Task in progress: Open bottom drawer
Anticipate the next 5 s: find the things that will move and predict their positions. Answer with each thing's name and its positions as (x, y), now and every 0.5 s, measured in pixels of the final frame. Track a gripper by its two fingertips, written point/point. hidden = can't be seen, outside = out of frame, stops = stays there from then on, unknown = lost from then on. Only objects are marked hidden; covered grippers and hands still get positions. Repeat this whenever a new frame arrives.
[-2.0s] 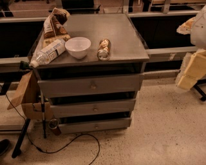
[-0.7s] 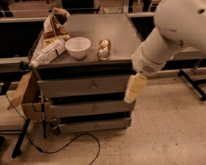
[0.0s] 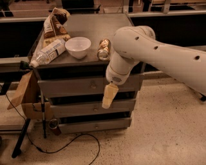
gray wooden drawer with knob: (91, 81) (91, 81) (91, 81) (91, 81) (91, 81) (91, 81) (91, 82) (91, 83) (91, 85) stops
robot gripper with yellow fingers: (105, 107)/(109, 70) (104, 104)/(107, 69) (103, 101)/(106, 69) (103, 99)/(105, 69) (103, 98)/(105, 69) (105, 94)/(106, 74) (108, 87)/(108, 82) (109, 87)/(108, 83) (111, 89)/(110, 85) (111, 91)/(110, 86) (112, 100)/(111, 84)

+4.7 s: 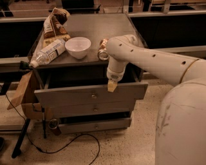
gray wooden drawer with knob: (91, 86) (91, 87) (91, 88) (91, 90) (91, 92) (91, 93) (91, 95) (91, 95) (91, 95) (92, 97) (92, 101)
robot gripper with yellow fingers: (111, 92)/(110, 86) (113, 104)/(112, 82) (114, 107)/(113, 85) (116, 105)/(114, 91) (117, 103)/(116, 96) (121, 108)/(118, 96) (125, 113)/(120, 96) (131, 124)/(117, 95) (128, 129)/(113, 98) (120, 123)/(111, 103) (118, 123)/(112, 109)

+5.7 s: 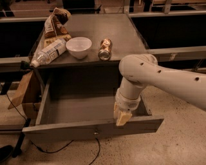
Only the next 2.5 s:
robot gripper with yellow fingers: (119, 125)/(116, 118) (120, 126)/(116, 117) (125, 131)/(116, 112) (129, 134)/(113, 103) (133, 132)/(112, 97) (142, 125)/(115, 88)

